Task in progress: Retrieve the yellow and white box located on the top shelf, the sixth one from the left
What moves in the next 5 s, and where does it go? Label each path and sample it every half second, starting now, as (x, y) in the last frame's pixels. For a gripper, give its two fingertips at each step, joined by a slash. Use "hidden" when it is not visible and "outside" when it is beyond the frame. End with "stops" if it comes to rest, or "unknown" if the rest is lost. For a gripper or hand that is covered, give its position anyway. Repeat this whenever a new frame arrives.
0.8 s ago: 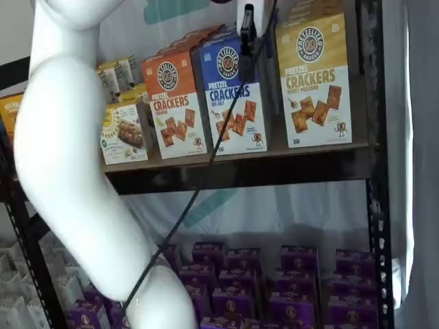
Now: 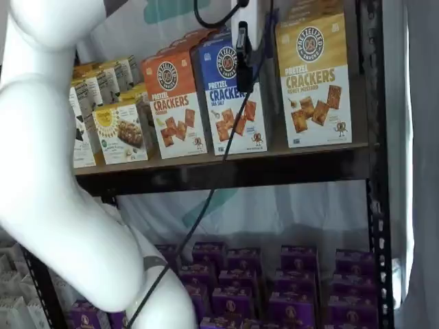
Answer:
gripper: (246, 89)/(254, 62) (253, 65)/(262, 29) (272, 51)/(278, 11) (286, 49)/(290, 11) (290, 48)/(294, 13) (295, 47)/(297, 16) (296, 47)/(298, 19) (296, 46)/(298, 20) (299, 47)/(301, 25) (299, 49)/(301, 31) (298, 50)/(299, 34)

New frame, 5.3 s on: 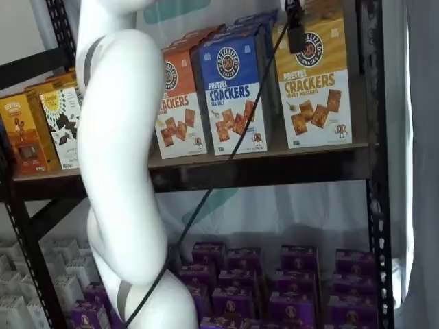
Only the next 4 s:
yellow and white pretzel crackers box: (313, 85) (313, 86) (313, 86) (313, 85) (313, 85) (307, 86) (293, 93) (269, 111) (249, 125)
gripper: (298, 48)/(300, 34) (301, 45)/(302, 30) (300, 48)/(301, 33) (299, 50)/(300, 37) (299, 50)/(300, 38) (296, 47)/(297, 36) (282, 51)/(285, 39) (253, 68)/(258, 58) (226, 88)/(233, 79)

